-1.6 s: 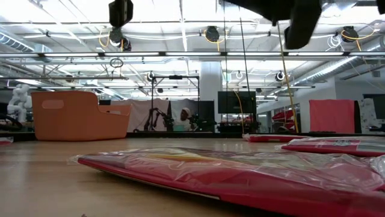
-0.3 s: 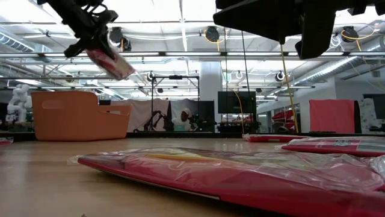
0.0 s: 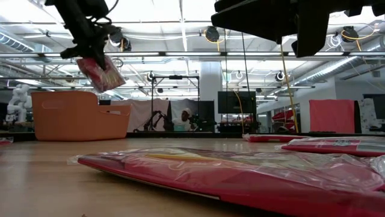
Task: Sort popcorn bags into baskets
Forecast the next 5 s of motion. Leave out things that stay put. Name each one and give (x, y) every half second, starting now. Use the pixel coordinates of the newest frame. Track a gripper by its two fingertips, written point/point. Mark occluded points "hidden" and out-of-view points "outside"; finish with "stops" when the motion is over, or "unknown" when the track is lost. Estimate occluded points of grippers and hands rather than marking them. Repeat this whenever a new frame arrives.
red popcorn bag: (101, 74) (102, 83) (102, 93) (102, 98) (103, 99) (100, 109) (99, 118) hidden hidden hidden hidden
robot's left gripper: (103, 70)/(105, 70) (102, 85)/(104, 85) (103, 92)/(105, 92) (104, 95)/(106, 95) (105, 96)/(107, 96) (105, 103)/(107, 103) (91, 102)/(99, 104) (94, 98)/(102, 100) (127, 63)/(132, 62) (136, 29)/(142, 25) (159, 39)/(165, 35)
robot's right gripper: (214, 20)/(217, 9) (215, 26)/(218, 15) (214, 22)/(215, 12) (215, 18)/(216, 8) (215, 17)/(216, 7) (215, 17)/(216, 7) (215, 17)/(216, 7) (215, 19)/(216, 8) (207, 24)/(211, 18) (211, 17)/(214, 16) (283, 50)/(269, 58)

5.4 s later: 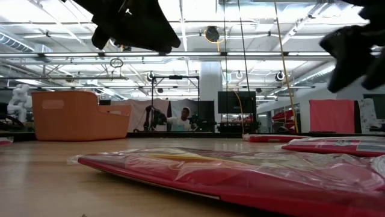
red popcorn bag: (344, 146) (344, 146) (343, 146) (340, 146) (339, 146) (334, 146) (315, 131) (266, 109) (246, 97) (237, 87) (226, 59)
robot's left gripper: (172, 48)/(179, 43) (173, 45)/(181, 39) (173, 45)/(181, 39) (173, 45)/(181, 39) (173, 45)/(181, 39) (175, 44)/(183, 38) (202, 11)/(210, 3) (223, 55)/(244, 58) (221, 91)/(239, 100) (230, 102)/(236, 104) (232, 81)/(235, 81)
robot's right gripper: (364, 83)/(333, 87) outside outside outside outside outside (366, 118)/(366, 118) (291, 70)/(291, 70) (258, 55)/(258, 55) (249, 54)/(249, 54) (250, 20)/(249, 24)

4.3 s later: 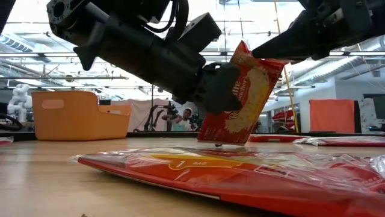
red popcorn bag: (241, 98) (230, 70) (219, 42) (208, 14) (207, 11) (206, 9) (201, 12) (201, 28) (198, 35) (192, 30) (186, 26)
robot's left gripper: (228, 100)/(240, 105) (235, 99)/(236, 100) (219, 41)/(221, 40) (203, 3)/(205, 0) outside outside outside (200, 22)/outside (203, 22)/(207, 11) (205, 18)/(206, 14) (192, 9)/(193, 6)
robot's right gripper: (252, 54)/(252, 54) (247, 45)/(247, 45) (261, 4)/(259, 14) (273, 8)/(265, 24) outside/(234, 10) outside/(215, 0) outside (213, 22)/(212, 24) (213, 27)/(212, 28) (213, 30)/(212, 37) (216, 28)/(214, 48)

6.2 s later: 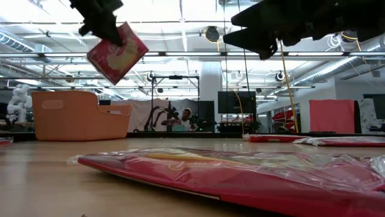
red popcorn bag: (118, 54) (107, 75) (96, 85) (93, 99) (91, 111) hidden hidden hidden hidden hidden hidden
robot's left gripper: (121, 47)/(122, 46) (110, 69)/(112, 68) (100, 81)/(102, 80) (97, 96)/(99, 96) (89, 106)/(94, 105) (83, 104)/(93, 105) (118, 81)/(125, 77) (142, 35)/(143, 25) (134, 38)/(134, 29) (155, 36)/(158, 24) (164, 29)/(167, 14)
robot's right gripper: (230, 22)/(224, 40) (234, 36)/(226, 50) (234, 36)/(226, 50) (234, 36)/(226, 50) (234, 36)/(226, 50) (234, 36)/(226, 50) (234, 41)/(227, 54) (236, 62)/(232, 70) (249, 82)/(243, 87) (299, 96)/(288, 97) (337, 121)/(329, 114)

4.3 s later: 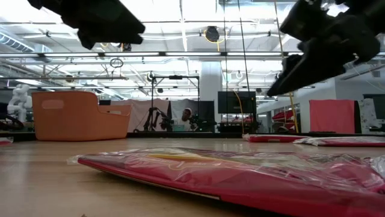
red popcorn bag: (347, 142) (347, 142) (347, 142) (348, 142) (344, 142) (338, 143) (338, 143) (328, 143) (319, 144) stops
robot's left gripper: (143, 40)/(145, 30) (165, 28)/(168, 13) (163, 28)/(166, 13) (163, 29)/(166, 14) (163, 29)/(166, 14) (164, 32)/(168, 16) (164, 33)/(168, 17) (164, 33)/(168, 18) (169, 39)/(174, 26) (180, 60)/(185, 51) (182, 57)/(187, 47)
robot's right gripper: (276, 90)/(268, 93) (332, 117)/(322, 112) (336, 130)/(322, 121) (334, 142)/(324, 134) (319, 140)/(319, 140) (297, 127)/(297, 127) (314, 140)/(305, 134) (311, 145)/(310, 144) (288, 116)/(288, 116) (317, 133)/(313, 133) (339, 143)/(325, 138)

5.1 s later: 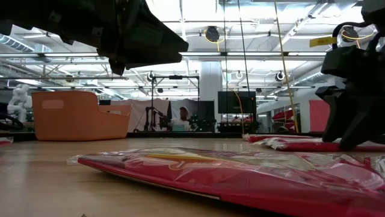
red popcorn bag: (322, 145) (316, 145) (308, 145) (300, 146) (293, 146) (285, 146) (283, 146) (273, 146) (266, 145) stops
robot's left gripper: (182, 57)/(187, 47) (183, 57)/(188, 47) (183, 57)/(189, 47) (183, 57)/(189, 46) (185, 58)/(190, 49) (186, 60)/(192, 51) (186, 60)/(192, 51) (186, 60)/(193, 51) (187, 74)/(193, 67) (186, 86)/(193, 83) (211, 122)/(218, 124)
robot's right gripper: (341, 146)/(328, 141) (320, 145)/(319, 145) (299, 119)/(299, 119) (355, 133)/(338, 129) (364, 160)/(344, 150) (362, 137)/(344, 131) (353, 153)/(330, 141) (329, 149)/(329, 149) (328, 140)/(328, 140) (354, 142)/(335, 132) (341, 149)/(319, 132)

